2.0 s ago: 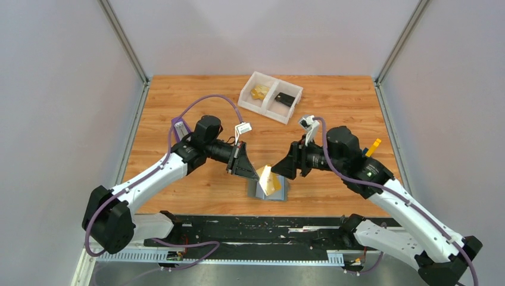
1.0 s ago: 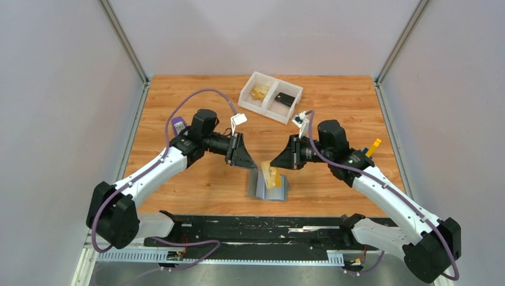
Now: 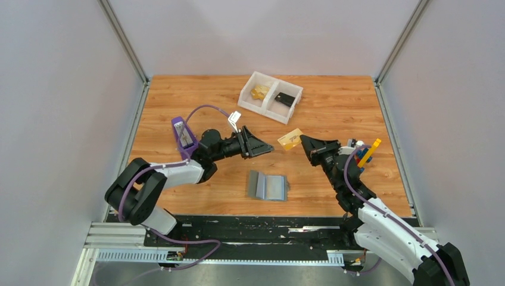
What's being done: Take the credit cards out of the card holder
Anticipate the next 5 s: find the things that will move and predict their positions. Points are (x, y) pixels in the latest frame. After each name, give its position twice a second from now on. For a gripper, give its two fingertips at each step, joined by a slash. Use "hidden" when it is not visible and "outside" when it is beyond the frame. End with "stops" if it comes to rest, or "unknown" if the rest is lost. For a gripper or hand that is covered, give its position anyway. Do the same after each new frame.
gold credit card: (290, 139) (291, 140) (290, 142) (281, 153) (274, 162) (273, 168) (274, 161) (277, 149) (272, 133) (265, 116) (257, 99)
robot's left gripper: (270, 148)/(273, 146) (278, 142)/(280, 140) (280, 141)/(280, 141) (269, 143)/(269, 143) (263, 158)/(263, 158) (264, 163)/(264, 163) (264, 155)/(265, 155) (264, 146)/(265, 145) (266, 143)/(266, 143) (265, 133)/(265, 133) (249, 94)/(249, 94)
robot's right gripper: (301, 136)/(301, 136) (302, 135)/(301, 136) (299, 138)/(299, 140) (292, 143)/(299, 146) (285, 154)/(293, 153) (279, 165)/(283, 164) (281, 158)/(281, 158) (286, 146)/(286, 146) (287, 145)/(288, 146) (290, 145)/(295, 149) (295, 147)/(305, 150)

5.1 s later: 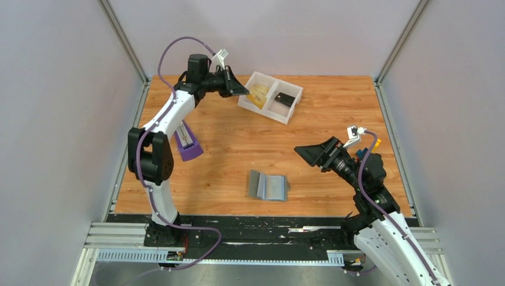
robot's left gripper: (248, 91)/(248, 91) (246, 83)/(246, 83) (249, 86)/(249, 86) (251, 82)/(253, 81) (250, 79)/(254, 77) (255, 124)/(260, 122) (260, 164)/(264, 163) (270, 171)/(272, 171) (261, 182)/(262, 182) (258, 187)/(259, 187) (259, 187)/(260, 187)
robot's right gripper: (295, 147)/(305, 151) (292, 148)/(303, 154) (290, 143)/(302, 150) (290, 137)/(304, 145) (287, 141)/(303, 150) (286, 164)/(297, 171) (272, 185)/(282, 189) (274, 182)/(282, 186) (274, 184)/(282, 188) (273, 186)/(280, 190) (267, 182)/(274, 185)

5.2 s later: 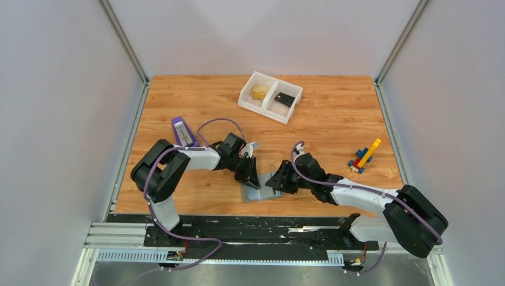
robot's left gripper: (259, 187)/(260, 187) (258, 186)/(259, 186) (248, 181)/(249, 181) (248, 186)/(248, 186) (248, 187)/(248, 187) (244, 178)/(247, 178) (252, 184)/(254, 184) (252, 185)/(253, 185) (245, 174)/(248, 174) (254, 176)/(254, 176) (249, 188)/(249, 188)
robot's right gripper: (266, 184)/(272, 186) (263, 184)/(267, 186) (261, 182)/(265, 184) (256, 179)/(260, 181) (253, 181)/(253, 181) (263, 184)/(264, 184) (266, 186)/(270, 187) (258, 186)/(262, 187) (255, 185)/(261, 186) (257, 182)/(262, 183) (259, 186)/(265, 187)

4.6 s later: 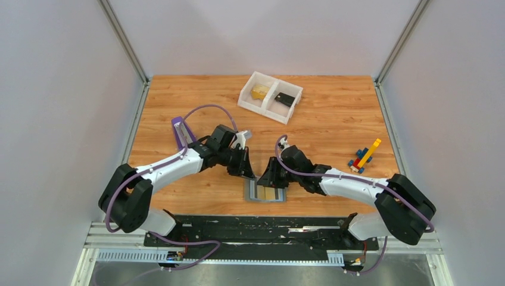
gold credit card: (260, 188) (259, 188) (259, 188) (259, 188) (259, 189) (259, 189) (259, 189) (260, 188) (266, 186) (268, 176) (270, 165)
robot's left gripper: (255, 178)/(255, 178) (247, 189)/(247, 189) (246, 189)/(246, 189) (251, 181)/(251, 181) (254, 182)/(254, 182) (249, 189)/(249, 189) (250, 189)/(250, 189) (250, 189)/(250, 189) (249, 189)/(249, 189) (251, 181)/(255, 181) (258, 162)/(264, 160)
robot's right gripper: (258, 182)/(263, 184) (259, 187)/(266, 188) (259, 187)/(266, 189) (259, 187)/(266, 189) (259, 186)/(266, 189) (259, 185)/(266, 188) (259, 186)/(265, 188) (263, 187)/(264, 187) (269, 184)/(270, 184) (275, 178)/(275, 178) (277, 168)/(277, 167)

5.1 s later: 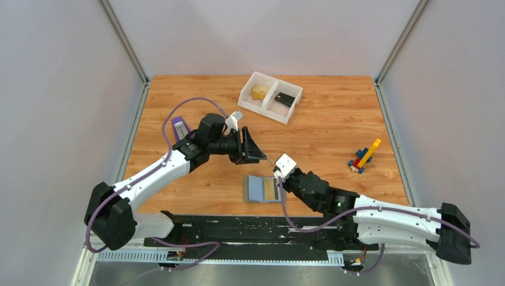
gold credit card: (271, 162) (271, 165) (273, 163) (273, 162) (270, 157) (268, 140) (270, 138) (271, 146) (272, 150) (272, 144) (270, 112)
robot's left gripper: (259, 160)/(266, 157) (259, 162)/(266, 157) (263, 164)/(263, 164) (262, 163)/(262, 163) (259, 165)/(259, 165) (253, 145)/(253, 145) (259, 144)/(259, 144) (259, 152)/(259, 152) (259, 152)/(259, 152) (260, 149)/(260, 149) (261, 110)/(261, 110)
robot's right gripper: (276, 167)/(277, 167) (274, 171)/(274, 170) (271, 172)/(272, 170) (270, 176)/(282, 165) (281, 165)/(294, 160) (276, 167)/(293, 163) (280, 151)/(293, 151) (278, 151)/(287, 152) (278, 153)/(278, 153) (278, 152)/(280, 152) (283, 157)/(292, 156)

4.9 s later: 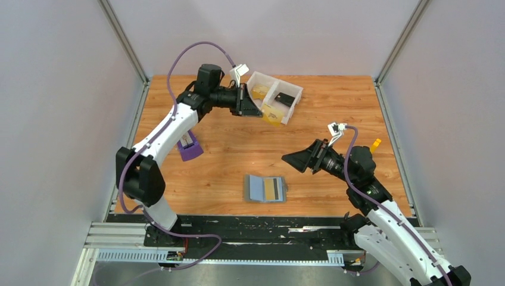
gold credit card: (272, 115) (259, 92) stops
robot's left gripper: (262, 114)/(262, 114) (251, 90)/(251, 90) (250, 89)/(250, 89) (254, 89)/(254, 89) (256, 86)/(256, 86) (255, 82)/(259, 82) (253, 72)/(259, 71) (243, 105)/(249, 103) (253, 167)/(256, 167) (258, 181)/(259, 181) (260, 186)/(262, 186)
robot's right gripper: (283, 156)/(292, 155) (284, 162)/(296, 162) (280, 159)/(294, 160) (277, 150)/(292, 152) (276, 142)/(291, 143) (277, 140)/(293, 142) (281, 138)/(299, 141) (284, 158)/(299, 163) (269, 183)/(279, 185) stops

